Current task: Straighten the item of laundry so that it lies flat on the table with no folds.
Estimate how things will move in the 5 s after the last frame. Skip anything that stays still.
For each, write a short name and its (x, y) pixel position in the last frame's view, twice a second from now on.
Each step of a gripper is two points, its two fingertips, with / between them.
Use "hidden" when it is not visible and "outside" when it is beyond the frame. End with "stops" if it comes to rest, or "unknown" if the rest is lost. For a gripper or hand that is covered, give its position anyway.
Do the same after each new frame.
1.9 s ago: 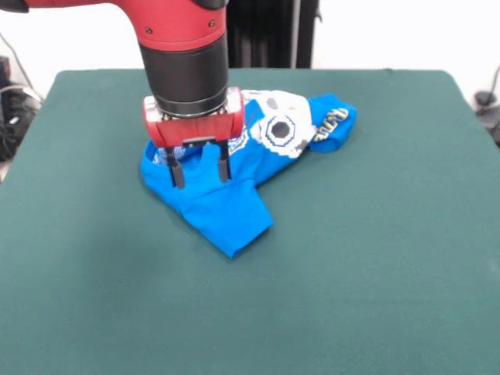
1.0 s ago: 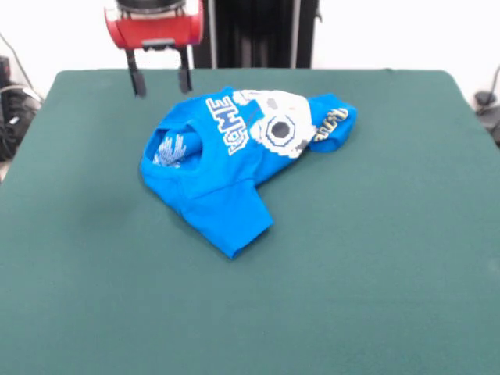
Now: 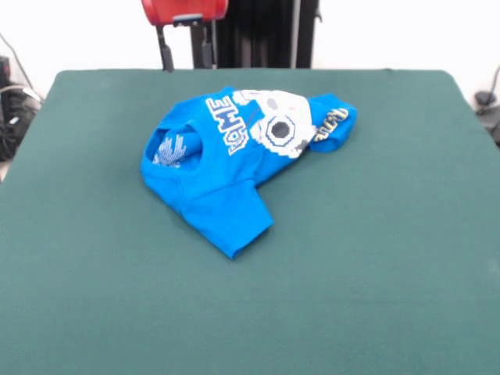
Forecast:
gripper: (209, 64)/(179, 67) (213, 55)/(185, 58) (224, 58)/(198, 61) (240, 77)/(215, 81) (252, 85)/(229, 89) (245, 83)/(222, 86) (238, 85)/(215, 87) (241, 91)/(219, 93) (243, 94)/(221, 97) (241, 94)/(219, 97) (239, 93)/(215, 96)

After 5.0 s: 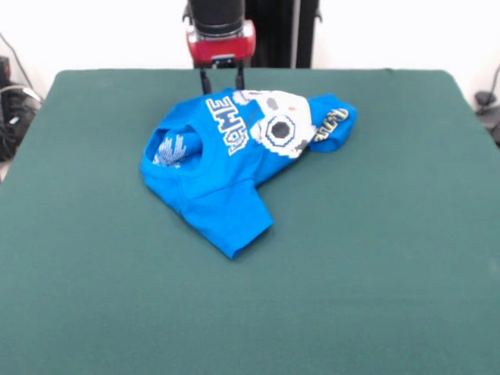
blue printed T-shirt: (236, 156) (237, 157) (241, 160) (252, 163) (270, 162) stops
gripper: (239, 93)/(215, 96) (253, 94)/(228, 96) (270, 102)/(244, 105) (297, 111)/(270, 114) (343, 113)/(317, 117) (366, 109)/(340, 113) (379, 107)/(353, 110) (377, 107)/(350, 109) (303, 102)/(273, 100) (227, 87)/(196, 83) (203, 81)/(173, 76)

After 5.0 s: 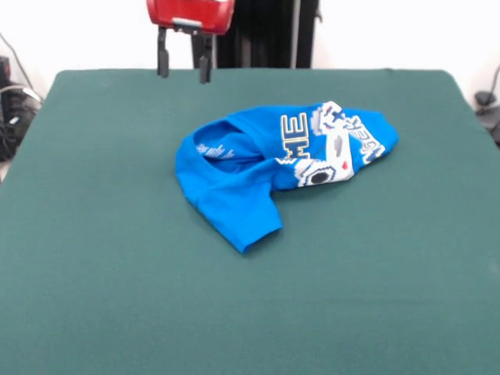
blue printed T-shirt: (273, 161) (273, 161) (273, 161) (273, 161) (273, 161) (273, 161) (273, 162) (275, 164) (280, 166) (298, 170) (339, 178)
gripper: (203, 81)/(173, 76) (207, 94)/(178, 91) (224, 104)/(198, 103) (253, 104)/(229, 105) (275, 103)/(252, 105) (281, 105)/(257, 106) (270, 111)/(244, 110) (279, 136)/(251, 135) (300, 155)/(273, 155) (334, 168)/(306, 169) (389, 173)/(361, 175)

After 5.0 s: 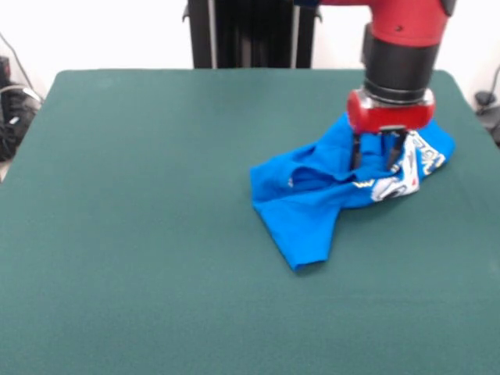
blue printed T-shirt: (343, 179) (355, 180) stops
gripper: (389, 173)/(361, 175) (407, 173)/(378, 174) (363, 157)/(351, 156) (322, 138)/(322, 138) (317, 126)/(295, 123) (285, 119)/(257, 114) (266, 116)/(240, 113) (281, 108)/(254, 105) (294, 105)/(268, 103) (311, 105)/(286, 104) (326, 106)/(300, 105)

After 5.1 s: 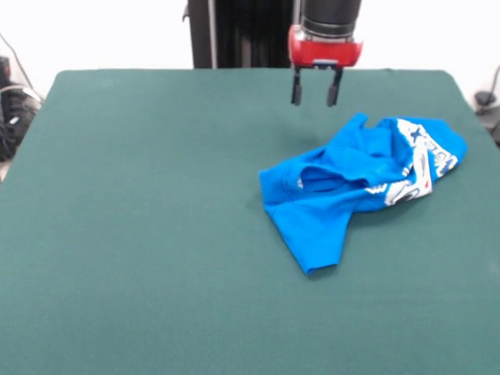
gripper: (329, 106)/(303, 105) (346, 107)/(320, 105) (359, 108)/(333, 106) (359, 114)/(333, 113) (357, 118)/(332, 117) (362, 120)/(337, 118) (371, 121)/(345, 119) (378, 125)/(352, 123) (376, 132)/(350, 128) (377, 139)/(350, 133) (377, 142)/(350, 136)

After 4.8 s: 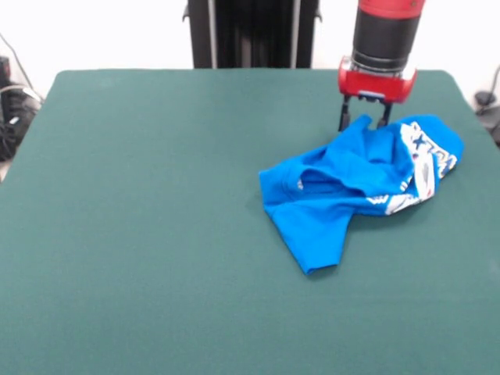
blue printed T-shirt: (355, 182) (354, 183) (353, 182) (350, 182) (348, 182) (347, 181) (339, 174) (315, 159) (289, 149) (263, 143) (220, 140)
gripper: (377, 141)/(350, 135) (377, 143)/(350, 137) (366, 146)/(339, 140) (356, 147)/(329, 140) (342, 145)/(342, 145) (340, 146)/(340, 146) (311, 126)/(311, 126) (241, 82)/(241, 82) (193, 50)/(193, 50) (166, 40)/(166, 40) (123, 44)/(123, 44)

